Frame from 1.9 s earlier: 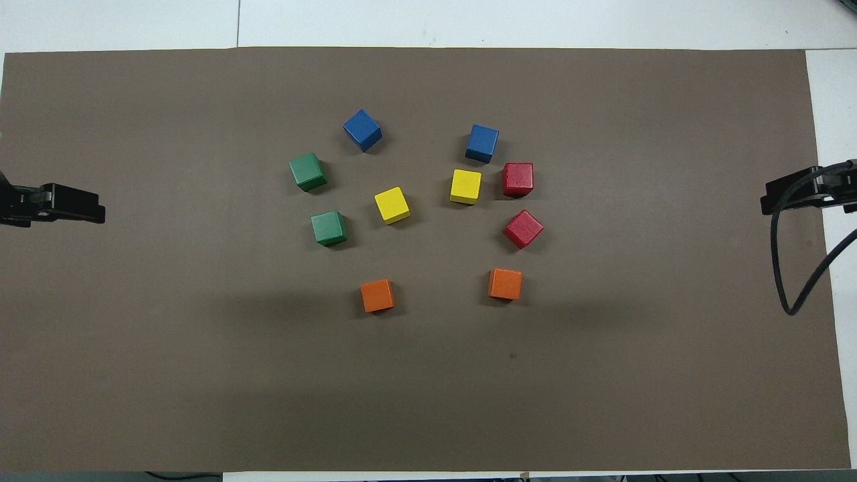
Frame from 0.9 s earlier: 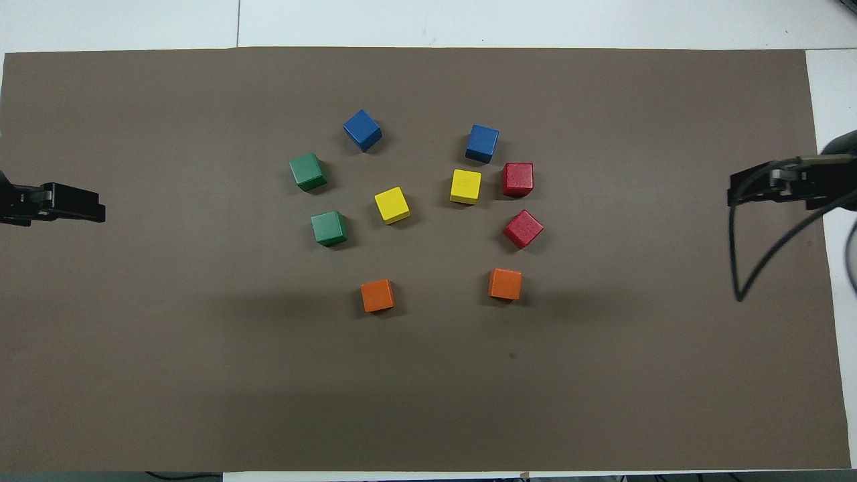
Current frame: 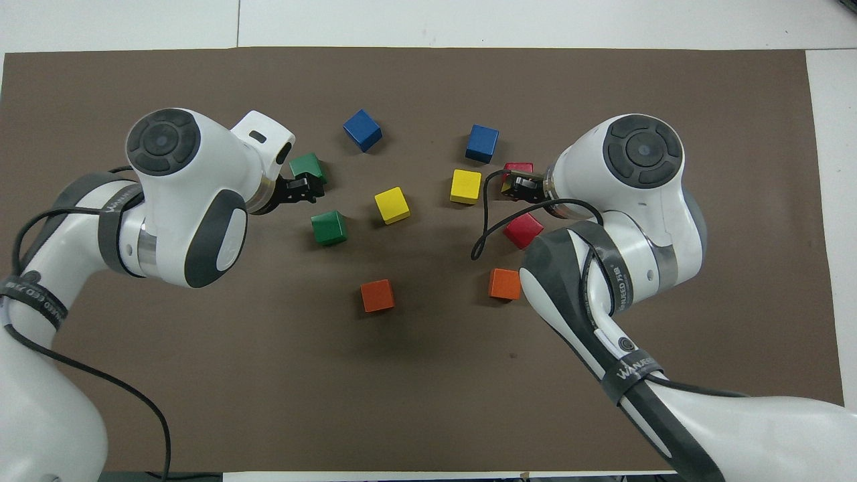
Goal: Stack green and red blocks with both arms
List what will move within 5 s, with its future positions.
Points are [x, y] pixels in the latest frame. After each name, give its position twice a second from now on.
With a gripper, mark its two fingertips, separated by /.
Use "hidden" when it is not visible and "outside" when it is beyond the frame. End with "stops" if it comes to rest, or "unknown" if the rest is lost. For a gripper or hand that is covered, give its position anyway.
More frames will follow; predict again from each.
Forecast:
green block: [328, 228] [328, 228] [328, 228] [328, 228] [316, 223] [184, 211] [121, 224] [110, 237] [114, 240] stops
red block: [524, 229] [524, 229] [524, 229] [524, 231] [527, 229] [600, 186] [650, 182] [675, 204] [678, 214] stops
robot's left gripper: [306, 194]/[257, 206] [340, 198]/[295, 210] [348, 206]/[303, 217] [342, 216]/[317, 222] [329, 207]/[303, 214] [191, 198]/[162, 203] [118, 223]/[90, 226] [124, 227]/[96, 231] [129, 228]/[102, 232] [130, 229]/[103, 232] [133, 223]/[86, 228]
robot's right gripper: [570, 209]/[520, 194] [566, 225]/[519, 207] [560, 234]/[516, 216] [548, 244]/[504, 226] [544, 235]/[518, 224] [621, 183]/[591, 180] [684, 183]/[655, 185] [694, 207]/[666, 209] [696, 211]/[668, 214] [691, 213]/[663, 215] [689, 214]/[662, 217]

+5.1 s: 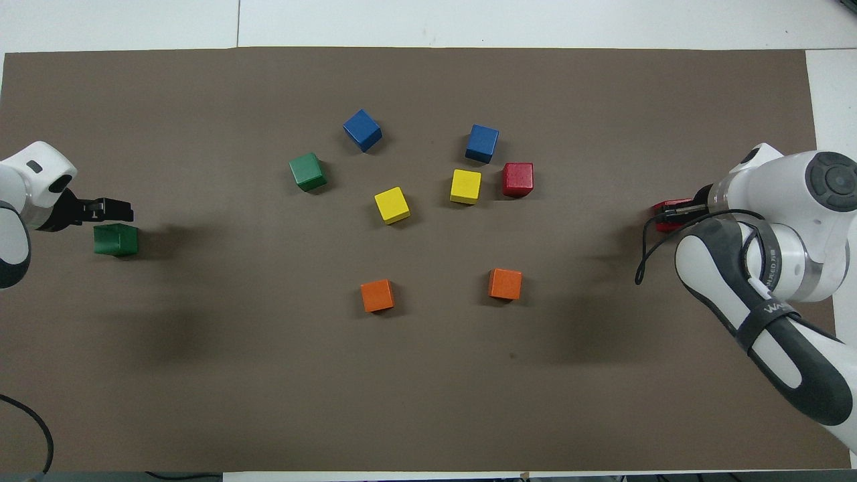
green block: [308, 171] [308, 171] [308, 171] [308, 171] [308, 172] [309, 173] [297, 173] [212, 168] [104, 201] [82, 224] [93, 231]
red block: [518, 179] [518, 179] [518, 179] [518, 179] [518, 179] [518, 179] [518, 180] [531, 175] [572, 153] [646, 166] [687, 199]
robot's left gripper: [127, 216]/[79, 220] [186, 164]/[135, 171] [285, 144]/[238, 162] [311, 145]/[267, 165] [315, 142]/[273, 163] [316, 160]/[290, 171] [308, 159]/[284, 170] [214, 146]/[185, 154] [100, 193]/[69, 194] [100, 216]/[69, 215] [106, 220]/[77, 221]
robot's right gripper: [689, 214]/[662, 217] [709, 199]/[661, 204] [686, 157]/[630, 160] [592, 159]/[538, 159] [565, 155]/[514, 152] [552, 156]/[504, 153] [547, 172]/[502, 170] [537, 179]/[509, 177] [570, 152]/[541, 152] [670, 163]/[639, 165] [702, 195]/[672, 196]

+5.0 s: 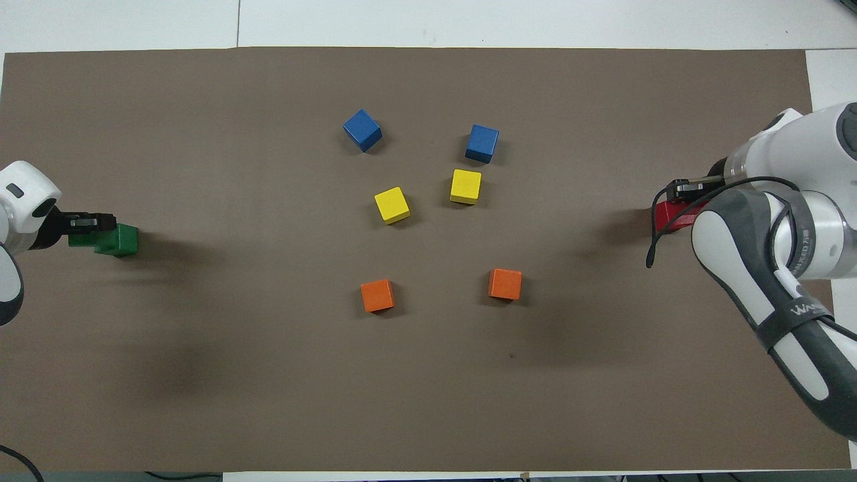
robot's left gripper: [107, 220]/[78, 221] [110, 222]/[81, 224] [112, 226]/[83, 228] [116, 225]/[78, 228] [114, 217]/[64, 221] [86, 189]/[31, 191] [70, 178]/[7, 184] [64, 202]/outside [64, 224]/outside stops
robot's right gripper: [704, 196]/[674, 197] [704, 200]/[674, 202] [707, 200]/[677, 203] [701, 204]/[672, 208] [700, 204]/[672, 209] [698, 205]/[670, 210] [705, 204]/[666, 211] [715, 199]/[665, 208] [730, 185]/[671, 189] [780, 216]/[709, 219] [806, 203]/[732, 205]

